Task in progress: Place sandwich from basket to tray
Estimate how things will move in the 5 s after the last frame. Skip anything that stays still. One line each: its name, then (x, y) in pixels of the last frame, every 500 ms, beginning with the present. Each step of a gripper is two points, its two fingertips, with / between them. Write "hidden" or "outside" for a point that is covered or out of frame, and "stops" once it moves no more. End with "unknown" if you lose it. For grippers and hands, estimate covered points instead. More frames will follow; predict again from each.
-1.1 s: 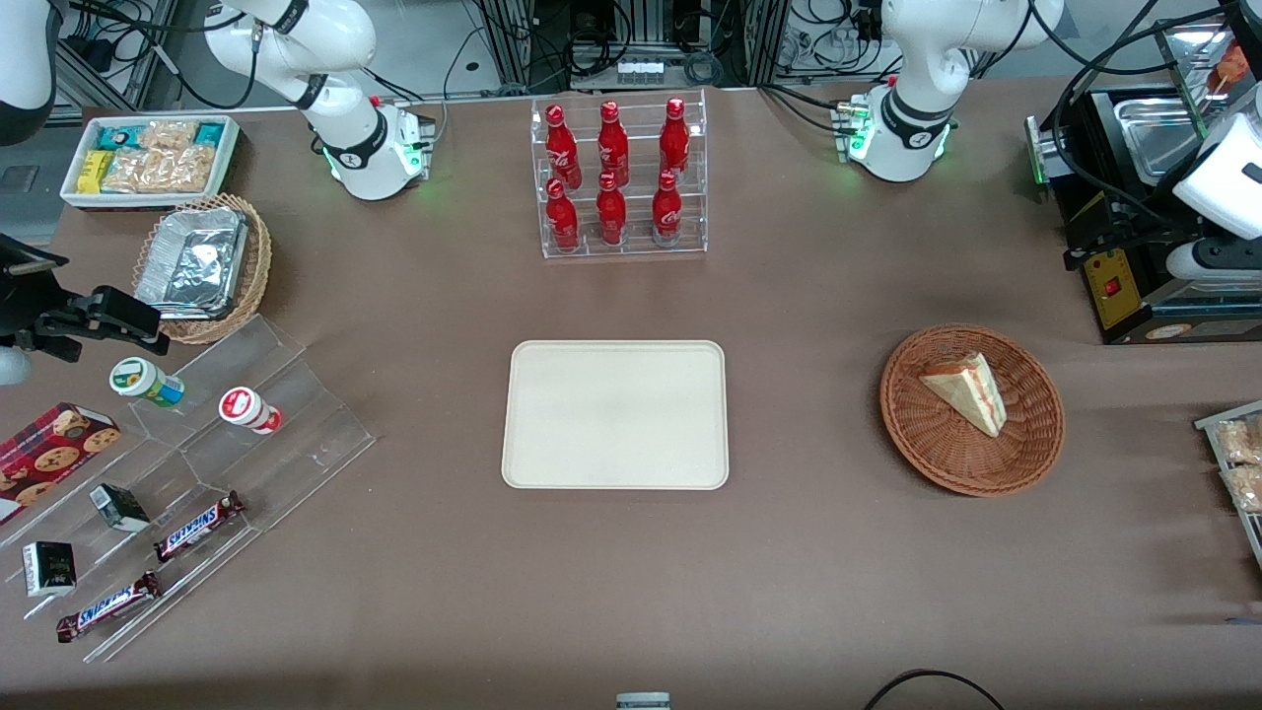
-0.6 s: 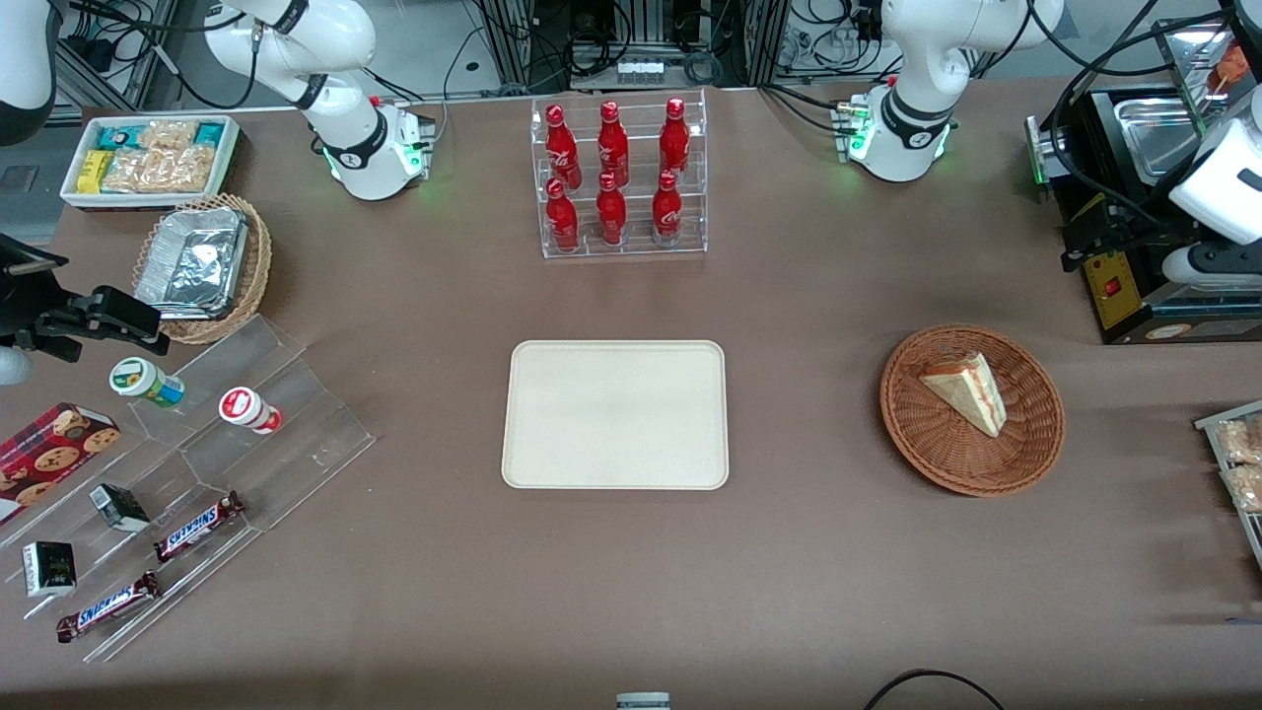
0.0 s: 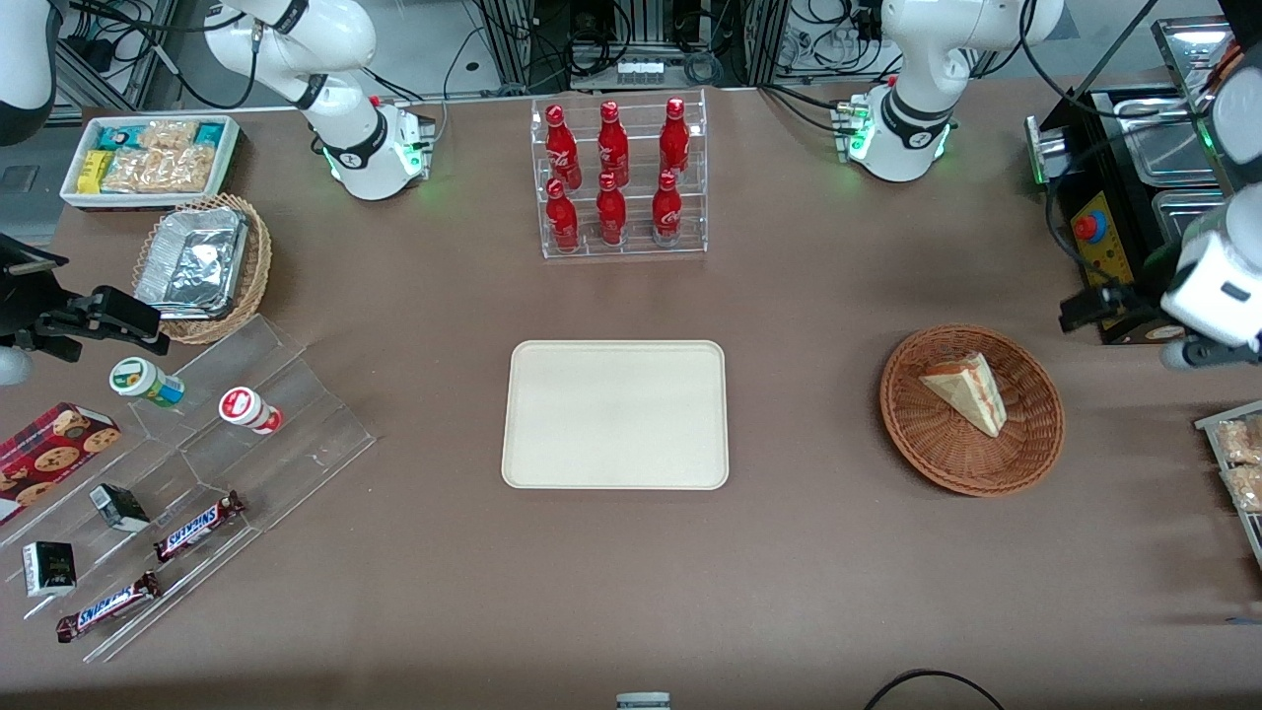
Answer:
triangular sandwich: (968, 391) (968, 391) (968, 391) (969, 393) (970, 398) (930, 405) (859, 414) (789, 422) (727, 423) (693, 423) (680, 421)
gripper: (1065, 325)/(1139, 315) (1018, 377)/(1077, 355) (982, 403)/(1024, 367) (964, 397)/(1000, 360) (955, 400)/(982, 370) (957, 381)/(967, 372) (913, 394)/(925, 386) (797, 416)/(807, 413) (716, 401)/(725, 400) (695, 406)/(708, 407) (678, 407)/(690, 408)

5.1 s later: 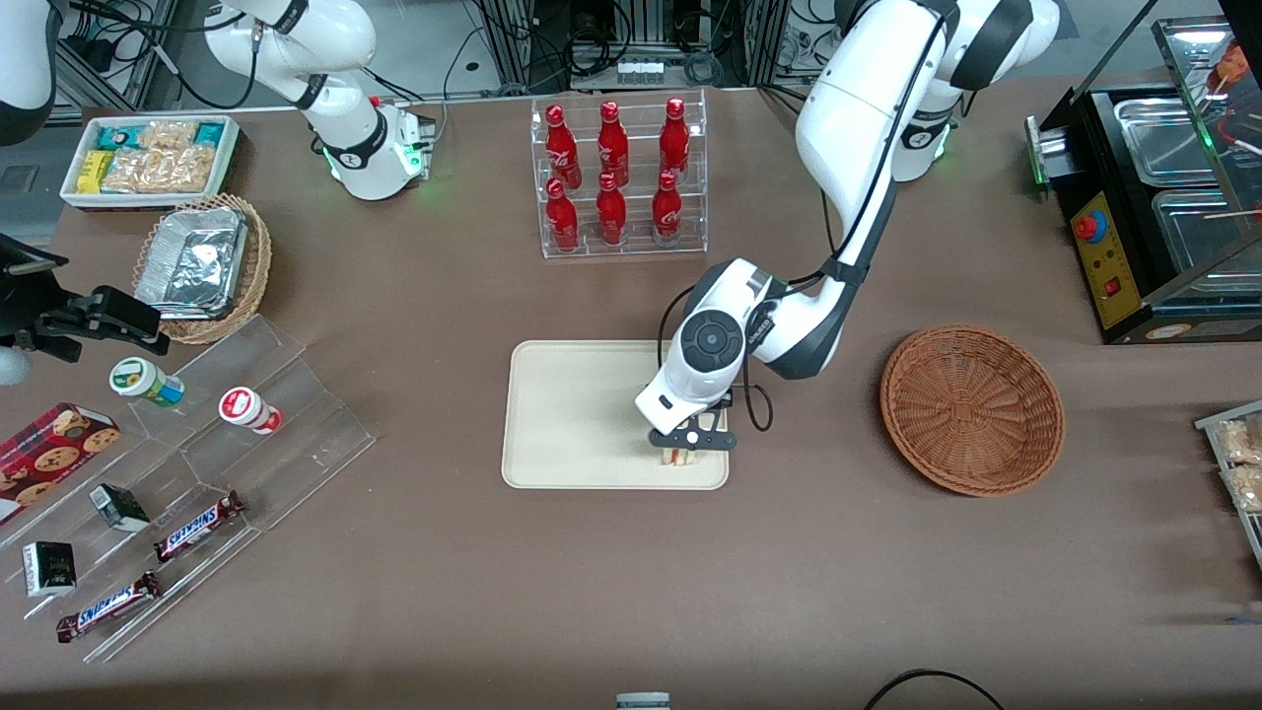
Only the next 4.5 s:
gripper: (677, 408)/(690, 409) (661, 410)/(707, 412) (712, 400)/(772, 397) (810, 405)/(873, 398) (936, 365)/(1006, 357) (1031, 319)/(1109, 322) (1082, 302)/(1162, 303) (1088, 291)/(1170, 291) (1086, 291)/(1166, 287) unknown

